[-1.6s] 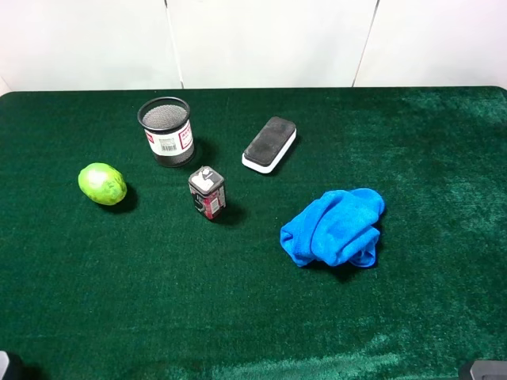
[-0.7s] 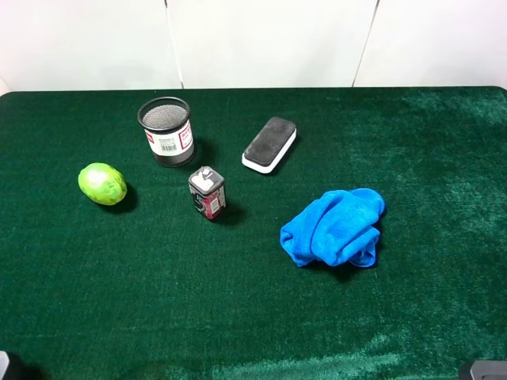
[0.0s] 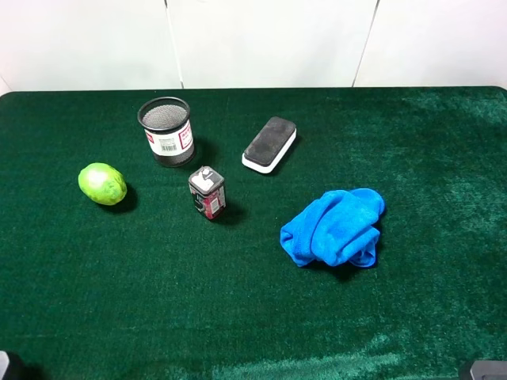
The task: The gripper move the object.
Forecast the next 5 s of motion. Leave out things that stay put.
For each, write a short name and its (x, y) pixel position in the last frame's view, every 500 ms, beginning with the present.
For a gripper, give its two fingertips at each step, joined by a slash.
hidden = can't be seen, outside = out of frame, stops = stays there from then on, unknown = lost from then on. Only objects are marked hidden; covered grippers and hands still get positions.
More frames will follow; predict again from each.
black robot gripper: outside outside outside outside (11, 174)/(78, 160) (53, 187)/(119, 174) (74, 190)/(133, 175) (82, 195)/(137, 178) (89, 195)/(131, 180) (88, 196)/(128, 182) (77, 192)/(122, 178)

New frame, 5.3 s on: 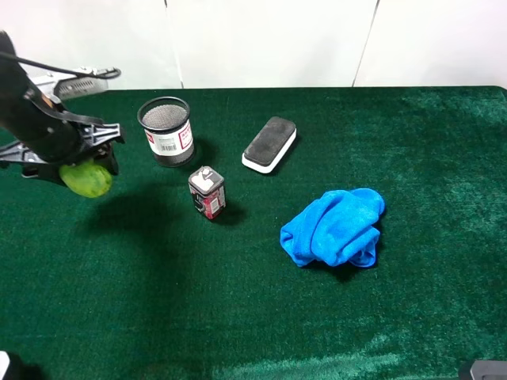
green lime: (85, 174) (53, 145) (31, 111) (59, 83) (140, 84) (217, 82) (278, 83) (306, 100) (312, 112) (319, 125) (322, 135)
black robot gripper: (67, 186)/(116, 173) (28, 157)/(91, 146) (2, 122)/(75, 114) (31, 90)/(103, 88) (116, 87)/(178, 92) (196, 83)/(249, 91) (259, 84)/(306, 91) (288, 100)/(330, 106) (295, 110)/(334, 118) (302, 121)/(339, 131) (306, 130)/(340, 141)

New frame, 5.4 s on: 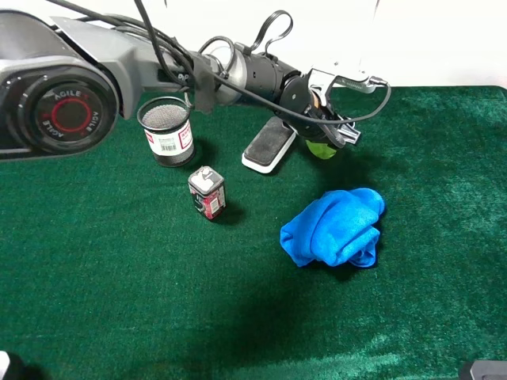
black robot gripper: (304, 134)/(338, 146) (302, 137)/(338, 149) (296, 133)/(343, 151) (295, 125)/(343, 144) (290, 103)/(342, 124) (273, 81)/(326, 106) (243, 72)/(298, 103) (222, 53)/(278, 86) (161, 47)/(231, 86) (52, 81)/(146, 130) outside

